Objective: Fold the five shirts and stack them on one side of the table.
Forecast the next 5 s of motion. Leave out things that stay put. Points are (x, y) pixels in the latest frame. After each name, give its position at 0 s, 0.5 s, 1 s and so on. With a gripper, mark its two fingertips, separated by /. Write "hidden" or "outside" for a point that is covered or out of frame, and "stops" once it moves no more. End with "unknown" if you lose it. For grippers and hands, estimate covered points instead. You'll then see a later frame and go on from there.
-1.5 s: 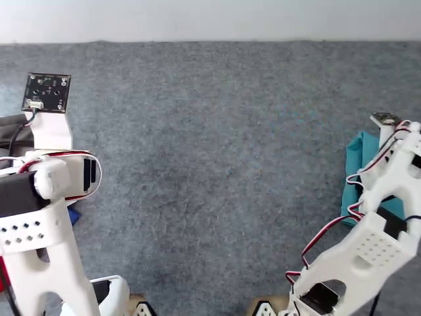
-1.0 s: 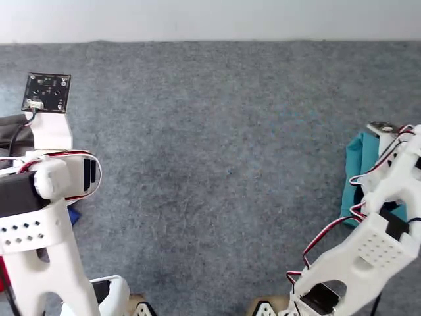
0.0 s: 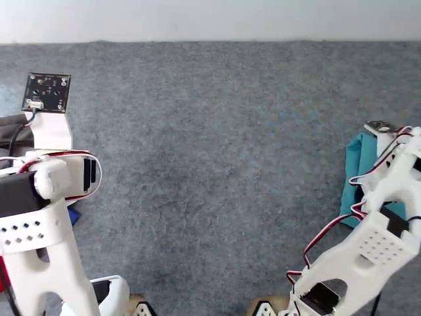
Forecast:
dark brown printed T-shirt: (12, 150) (12, 150) (12, 150) (12, 150) (12, 150) (12, 150) (18, 148) (50, 139) (83, 130) (157, 132) (192, 142)
left gripper: (74, 179)/(66, 180) (74, 179)/(66, 180) (74, 179)/(66, 180) (74, 179)/(66, 180) (44, 162)/(29, 170) (23, 137)/(3, 154) outside outside outside (227, 107)/(222, 103) (220, 135)/(199, 124)
right gripper: (360, 202)/(376, 209) (354, 201)/(370, 208) (349, 201)/(364, 207) (359, 192)/(377, 199) (351, 219)/(369, 223) (337, 242)/(355, 244) stops

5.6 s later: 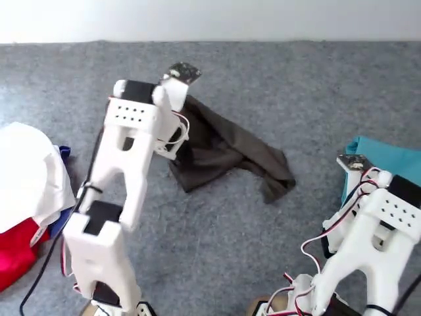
left gripper: (178, 160)/(157, 150) (191, 170)/(171, 159) (194, 171)/(174, 160) (190, 172)/(170, 162) (186, 171)/(167, 161) (184, 167)/(164, 158) (181, 163)/(161, 154) (189, 173)/(169, 163) (198, 182)/(180, 171) (190, 177)/(180, 171) (188, 173)/(180, 167)

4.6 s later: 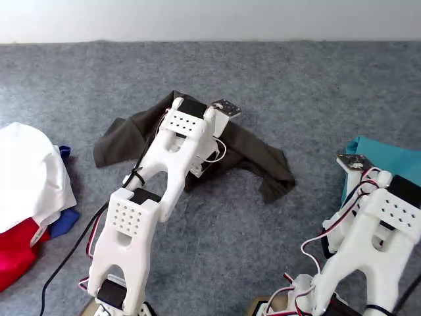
dark brown printed T-shirt: (194, 144) (194, 144) (194, 144) (194, 144) (194, 144) (194, 143) (194, 140) (179, 150) (160, 164) (146, 175) (129, 174)
left gripper: (188, 176)/(180, 171) (188, 172)/(180, 166) (189, 170)/(179, 164) (191, 175)/(177, 168) (193, 181)/(175, 171) (182, 167)/(175, 163) (179, 146)/(174, 144) (135, 130)/(129, 128) (79, 115)/(74, 115) (55, 152)/(49, 155) (26, 174)/(22, 179)
right gripper: (328, 254)/(346, 257) (328, 254)/(346, 257) (328, 254)/(346, 257) (328, 254)/(346, 257) (328, 254)/(346, 257) (328, 254)/(346, 257) (328, 254)/(346, 257) (309, 244)/(325, 242) (284, 232)/(299, 223) (236, 222)/(248, 209) (201, 190)/(212, 177)

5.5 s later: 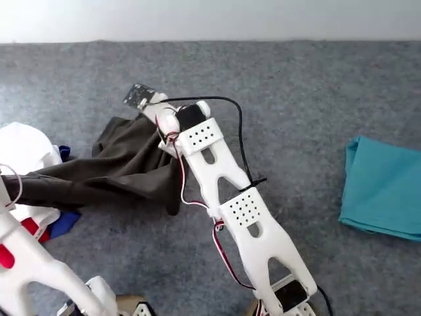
left gripper: (9, 185)/(6, 190) (11, 186)/(8, 192) (13, 188)/(10, 193) (13, 187)/(10, 193) (12, 186)/(9, 192) (12, 186)/(9, 192) (12, 186)/(9, 192) (12, 186)/(9, 192) (12, 186)/(9, 192) (2, 191)/(0, 196) (3, 190)/(0, 195)
right gripper: (175, 153)/(182, 147) (156, 181)/(166, 169) (140, 203)/(152, 187) (138, 204)/(149, 188) (154, 220)/(164, 203) (161, 223)/(166, 211) (166, 212)/(170, 206) (185, 199)/(189, 194) (196, 209)/(201, 202) (177, 230)/(184, 217) (166, 227)/(173, 213)

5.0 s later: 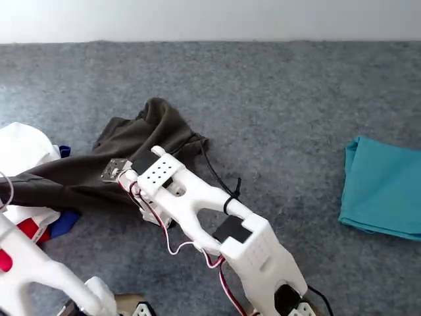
dark brown printed T-shirt: (118, 166) (118, 165) (122, 161) (150, 133) (178, 105) (169, 126) (172, 152) (173, 185) (196, 170) (209, 155) (207, 154)
left gripper: (3, 190)/(0, 195) (4, 188)/(1, 194) (16, 178)/(13, 183) (14, 99)/(8, 103) (12, 21)/(3, 22) outside (9, 103)/(1, 106) (22, 123)/(13, 126) (77, 75)/(70, 75) (110, 41)/(104, 39) (111, 49)/(105, 47)
right gripper: (166, 227)/(173, 213) (160, 209)/(164, 203) (183, 173)/(187, 169) (286, 109)/(292, 105) (388, 45)/(396, 41) (413, 84)/(420, 81) (412, 133)/(420, 131) (401, 149)/(410, 147) (360, 104)/(367, 102) (333, 73)/(338, 71) (325, 85)/(330, 83)

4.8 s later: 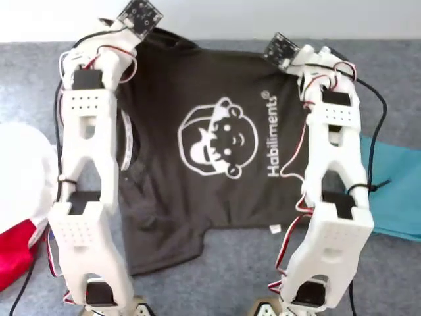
dark brown printed T-shirt: (208, 146) (206, 165) (206, 184) (206, 190) stops
left gripper: (111, 32)/(105, 30) (111, 74)/(105, 71) (112, 142)/(106, 139) (119, 204)/(113, 200) (122, 223)/(109, 214) (96, 220)/(80, 216) (81, 216)/(65, 217) (84, 216)/(67, 216) stops
right gripper: (329, 67)/(334, 65) (318, 111)/(323, 109) (309, 153)/(314, 151) (309, 180)/(314, 180) (313, 179)/(326, 175) (274, 178)/(290, 171) (245, 183)/(259, 175) (266, 188)/(280, 181) (285, 196)/(301, 191) (294, 205)/(311, 201) (303, 208)/(315, 205)

